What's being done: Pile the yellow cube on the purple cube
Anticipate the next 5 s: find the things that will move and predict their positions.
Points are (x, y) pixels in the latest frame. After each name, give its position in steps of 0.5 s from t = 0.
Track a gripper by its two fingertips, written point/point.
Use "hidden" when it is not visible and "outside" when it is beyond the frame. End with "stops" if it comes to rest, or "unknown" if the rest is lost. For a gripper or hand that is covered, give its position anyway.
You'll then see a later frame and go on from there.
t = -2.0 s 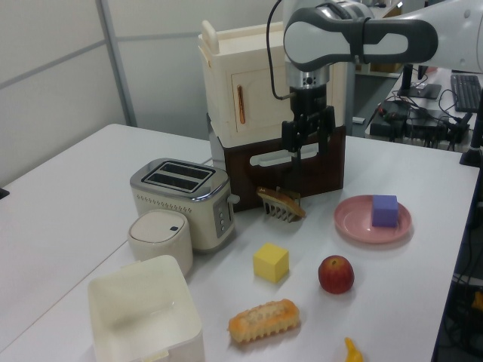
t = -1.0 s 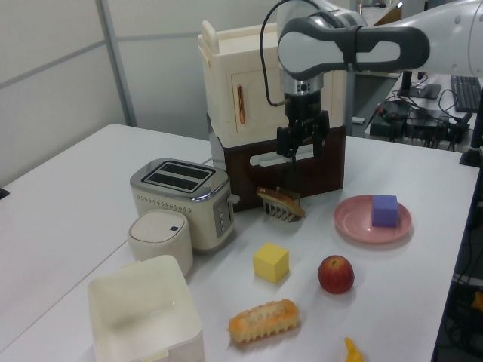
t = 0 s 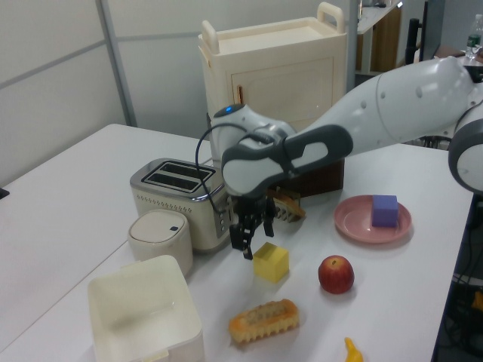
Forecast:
yellow cube: (271, 262) (275, 260) (305, 217) (361, 175) (396, 178) (410, 197) (434, 218) (442, 225) stops
gripper: (270, 238)/(250, 259) (274, 253)/(258, 275) (300, 220)/(289, 233) (364, 175)/(354, 184) (393, 177)/(385, 185) (392, 176)/(380, 188) (390, 171)/(378, 184) (396, 175)/(385, 187) (405, 178)/(396, 190) (406, 162)/(397, 174) (391, 135)/(374, 149)

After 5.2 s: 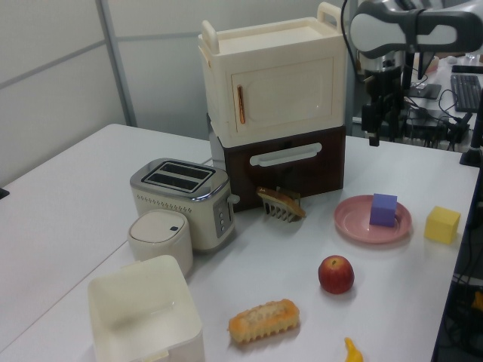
yellow cube: (442, 225) (442, 225) (442, 225) (442, 225) (442, 225) (442, 226) (443, 225) (437, 223) (411, 195) (386, 182) (371, 194)
gripper: (394, 131)/(376, 146) (424, 157)/(410, 177) (448, 185)/(435, 207) (471, 187)/(459, 209) (460, 195)/(451, 218) (453, 199)/(444, 223) (454, 210)/(447, 229) (446, 212)/(441, 225) (421, 181)/(413, 189) (395, 176)/(386, 184) (391, 178)/(382, 186)

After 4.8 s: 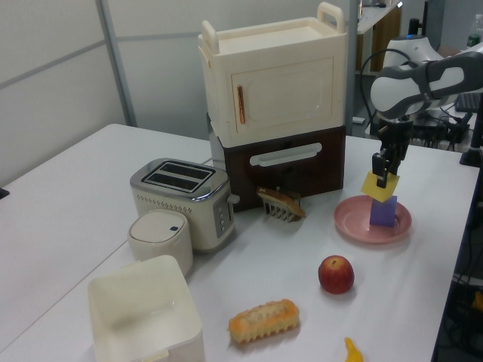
yellow cube: (380, 186) (362, 203) (354, 210) (353, 210) (353, 210) (352, 211) (357, 191) (377, 182) (386, 187) (387, 191) (387, 191)
gripper: (392, 179)/(382, 186) (395, 172)/(379, 186) (396, 172)/(379, 186) (375, 181)/(362, 198) (356, 192)/(346, 212) (349, 205)/(343, 218) (350, 184)/(344, 194) (374, 172)/(368, 181) (383, 182)/(378, 192) (384, 178)/(377, 192) (382, 160)/(373, 175)

